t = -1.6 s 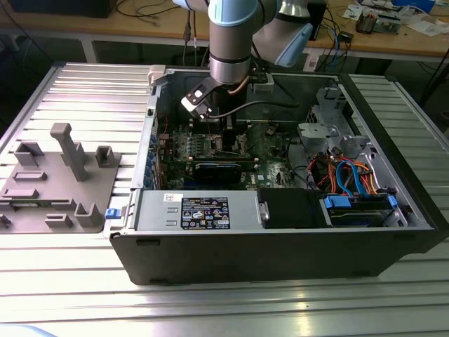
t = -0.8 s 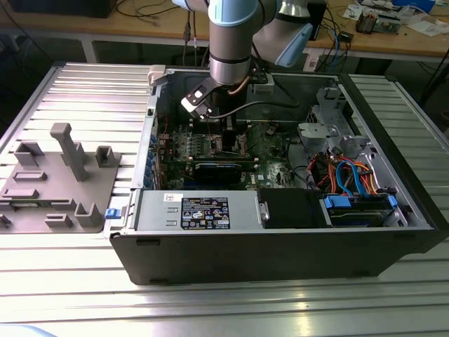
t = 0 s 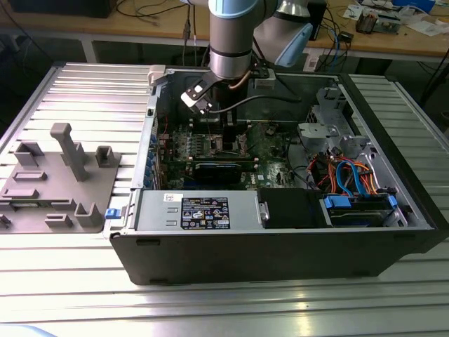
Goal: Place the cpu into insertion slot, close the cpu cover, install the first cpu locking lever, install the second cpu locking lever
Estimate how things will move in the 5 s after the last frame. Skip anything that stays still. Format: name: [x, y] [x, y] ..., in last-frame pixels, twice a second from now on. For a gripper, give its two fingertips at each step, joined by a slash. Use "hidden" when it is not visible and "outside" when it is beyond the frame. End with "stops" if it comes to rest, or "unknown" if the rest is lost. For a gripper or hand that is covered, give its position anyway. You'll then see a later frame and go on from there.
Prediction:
gripper: [227, 149]/[226, 134] [227, 146]/[226, 132] [227, 143]/[226, 137] [227, 140]/[227, 140] stops

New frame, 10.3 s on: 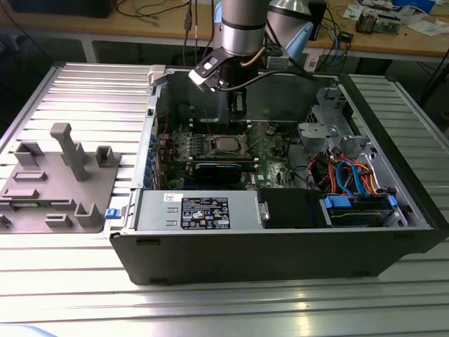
gripper: [233, 127]/[233, 127] [238, 128]/[238, 127] [243, 128]/[243, 127] [243, 127]/[243, 127] [243, 127]/[243, 127] [244, 127]/[244, 127] [247, 126]/[247, 126] [249, 125]/[249, 125] [257, 125]/[257, 125] [266, 125]/[266, 125] [272, 126]/[272, 126]

